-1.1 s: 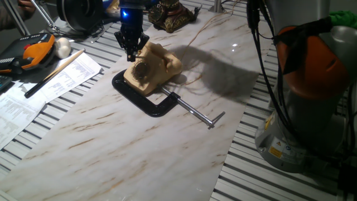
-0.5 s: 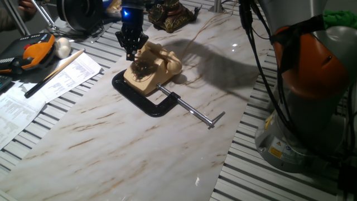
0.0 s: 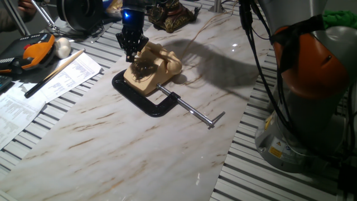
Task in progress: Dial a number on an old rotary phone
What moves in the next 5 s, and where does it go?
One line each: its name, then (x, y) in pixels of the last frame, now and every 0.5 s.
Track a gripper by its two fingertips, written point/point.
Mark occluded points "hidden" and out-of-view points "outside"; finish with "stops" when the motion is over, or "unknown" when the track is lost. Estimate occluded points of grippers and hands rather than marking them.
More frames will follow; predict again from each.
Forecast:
gripper: (129, 61)/(131, 61) (127, 62)/(129, 62) (126, 61)/(128, 61) (127, 61)/(129, 61) (130, 60)/(132, 60) (132, 60)/(134, 61) (133, 61)/(135, 62) (134, 62)/(135, 63) (135, 63)/(136, 63) (135, 63)/(137, 64) (136, 66)/(137, 66)

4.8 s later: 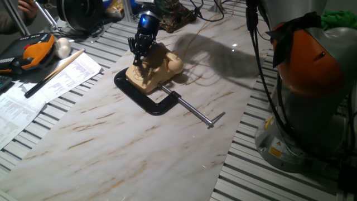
gripper: (135, 65)/(137, 65) (135, 66)/(137, 67) (135, 68)/(137, 68) (135, 69)/(136, 70) (134, 70)/(136, 71) (133, 71)/(135, 72) (132, 72)/(134, 72) (129, 71)/(131, 72) (128, 69)/(130, 70) (129, 67)/(132, 67) (128, 62)/(131, 61)

